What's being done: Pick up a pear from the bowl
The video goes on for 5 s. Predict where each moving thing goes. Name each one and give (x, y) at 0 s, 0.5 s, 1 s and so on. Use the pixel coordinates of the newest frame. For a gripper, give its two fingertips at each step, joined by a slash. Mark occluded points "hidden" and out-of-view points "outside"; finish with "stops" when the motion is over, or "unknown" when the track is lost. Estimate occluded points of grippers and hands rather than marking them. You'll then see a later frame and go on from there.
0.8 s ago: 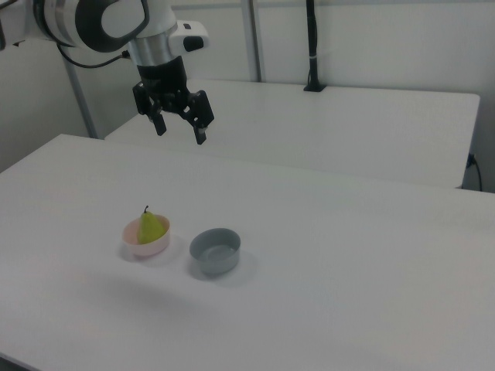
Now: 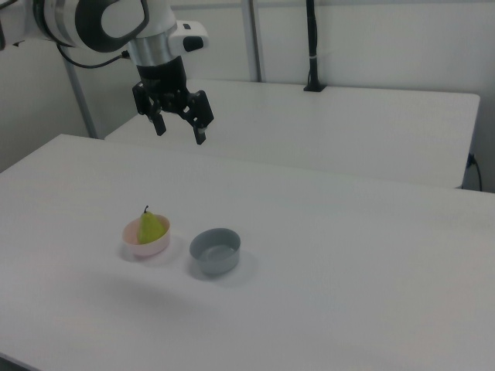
green pear: (151, 230) (151, 230) (151, 230) (151, 230) (151, 230) (151, 230) (150, 224) (149, 216) (147, 194) (145, 160) (167, 160)
gripper: (200, 142)/(164, 134) (200, 146)/(158, 144) (167, 161)/(126, 161) (157, 189)/(121, 186) (161, 214)/(127, 212) (162, 227)/(129, 225) (162, 232)/(136, 231) (163, 229)/(138, 228) (161, 193)/(135, 191) (160, 166)/(133, 162) (174, 144)/(146, 140)

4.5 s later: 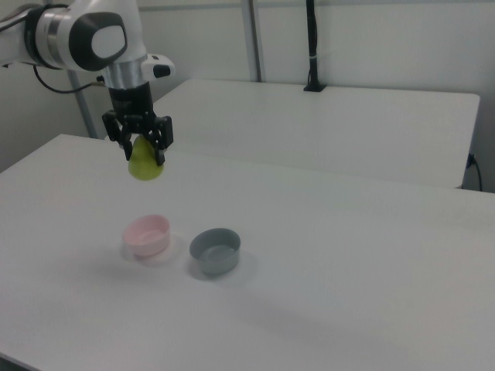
green pear: (145, 158) (168, 160) (191, 162) (215, 176) (242, 243) (262, 277) (274, 294) stops
gripper: (160, 164)/(133, 161) (176, 144)/(148, 140) (205, 147)/(174, 144) (234, 177)/(199, 176) (262, 249)/(230, 246) (281, 286)/(251, 280) (289, 298)/(260, 291) (298, 302)/(259, 292) (302, 287)/(263, 277) (283, 228)/(244, 218) (238, 183)/(202, 171)

